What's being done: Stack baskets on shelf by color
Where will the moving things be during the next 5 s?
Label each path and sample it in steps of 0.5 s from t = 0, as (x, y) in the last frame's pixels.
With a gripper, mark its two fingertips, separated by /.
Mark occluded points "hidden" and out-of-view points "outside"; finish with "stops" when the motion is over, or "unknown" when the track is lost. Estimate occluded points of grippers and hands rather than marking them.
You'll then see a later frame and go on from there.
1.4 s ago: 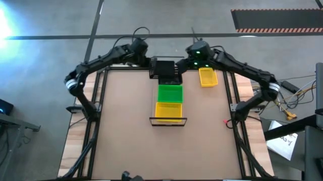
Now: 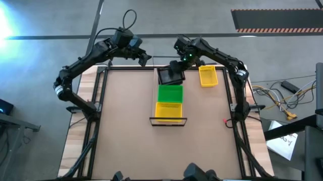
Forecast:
yellow plastic basket: (208, 76) (208, 76) (208, 76) (208, 76) (208, 76) (208, 76) (208, 76) (207, 77) (205, 76) (189, 81) (179, 94)
robot's left gripper: (146, 52)/(151, 56) (145, 55)/(150, 60) (143, 58)/(148, 63) (143, 58)/(148, 63) (143, 57)/(148, 61) (144, 60)/(150, 65) (149, 69)/(153, 74) (152, 71)/(156, 75) (153, 68)/(157, 73) (147, 61)/(151, 68) (145, 68)/(148, 75)
robot's right gripper: (181, 71)/(181, 71) (180, 74)/(180, 74) (184, 73)/(189, 72) (182, 73)/(182, 73) (182, 73)/(182, 73) (206, 73)/(208, 72) (203, 67)/(205, 63) (203, 70)/(204, 70) (212, 66)/(212, 66) (196, 79)/(196, 79) (182, 101)/(182, 101)

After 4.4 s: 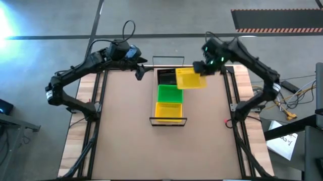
yellow plastic basket: (191, 78) (181, 91) (171, 105) (169, 109) (169, 111) stops
robot's left gripper: (148, 61)/(152, 68) (145, 65)/(149, 73) (143, 71)/(146, 78) (144, 72)/(147, 79) (145, 73)/(147, 80) (141, 94)/(144, 99) (145, 107)/(149, 111) (155, 110)/(159, 112) (148, 106)/(153, 109) (153, 94)/(158, 95) (154, 96)/(159, 97)
robot's right gripper: (200, 75)/(200, 75) (182, 99)/(182, 99) (180, 105)/(180, 105) (180, 108)/(180, 108) (180, 108)/(184, 108) (188, 105)/(190, 105) (184, 106)/(184, 106) (185, 107)/(185, 107) (190, 105)/(190, 105) (184, 94)/(184, 94) (185, 98)/(185, 98)

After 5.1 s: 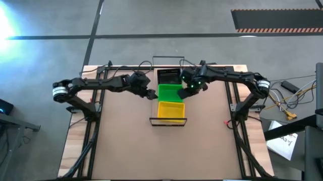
robot's left gripper: (153, 95)/(158, 97) (150, 80)/(155, 82) (155, 77)/(161, 79) (157, 79)/(162, 81) (153, 80)/(159, 84) (150, 82)/(155, 85) (146, 100)/(150, 105) (148, 98)/(151, 103) (144, 91)/(147, 96) (145, 93)/(148, 98) (149, 92)/(152, 96)
robot's right gripper: (187, 96)/(187, 96) (184, 76)/(184, 76) (182, 79)/(182, 79) (182, 82)/(182, 82) (186, 88)/(186, 88) (185, 89)/(185, 89) (185, 109)/(185, 109) (184, 103)/(184, 103) (200, 98)/(200, 98) (203, 110)/(203, 110) (209, 114)/(209, 114)

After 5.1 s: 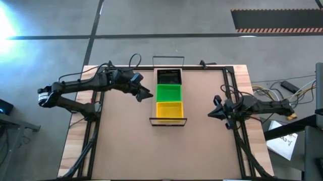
robot's left gripper: (150, 91)/(153, 95) (152, 87)/(154, 92) (139, 88)/(139, 89) (132, 97)/(132, 97) (129, 99)/(129, 99) (128, 112)/(128, 112) (129, 114)/(129, 114) stops

